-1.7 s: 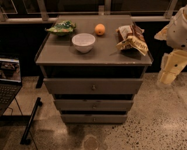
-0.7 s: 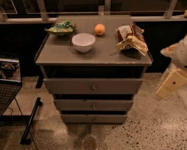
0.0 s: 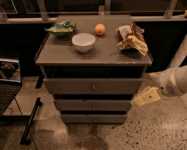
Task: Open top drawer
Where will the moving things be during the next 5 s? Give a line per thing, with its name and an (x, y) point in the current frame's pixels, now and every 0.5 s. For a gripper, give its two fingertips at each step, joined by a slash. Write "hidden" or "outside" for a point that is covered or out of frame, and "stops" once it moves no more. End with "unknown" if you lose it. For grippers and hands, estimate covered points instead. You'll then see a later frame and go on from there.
robot gripper: (150, 74)/(132, 104) (144, 78)/(135, 95) (139, 81)/(137, 85) (134, 83)/(132, 86) (128, 85)/(127, 87) (122, 83)/(121, 85) (116, 75)/(114, 77) (116, 75)/(114, 77) (115, 71)/(113, 73) (113, 69)/(111, 70) (112, 71)/(110, 73)

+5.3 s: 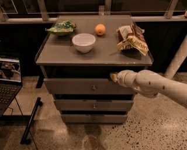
robot gripper: (111, 73)/(110, 75) (111, 73)/(110, 75) (111, 74)/(110, 76) (113, 76)/(112, 78) (115, 77)/(113, 79) (115, 78)/(114, 80) (114, 76)/(112, 79) (112, 74)/(110, 76) (112, 76)/(111, 78) (113, 78)/(112, 80) (114, 79)/(113, 81)

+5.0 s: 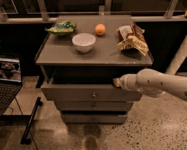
gray wooden drawer: (93, 87) (93, 88) (93, 89) (93, 90) (93, 91) (93, 93) (93, 93) (93, 96) (93, 98) stops
robot gripper: (114, 79)/(113, 81) (115, 80)/(114, 82) (116, 81)/(115, 83) (119, 84)/(118, 86) (121, 86)/(120, 88) (120, 89)/(119, 91) (118, 90)/(117, 92) (116, 94)/(115, 96) (115, 98)/(113, 100) (116, 98)/(115, 101) (117, 99)/(116, 101)

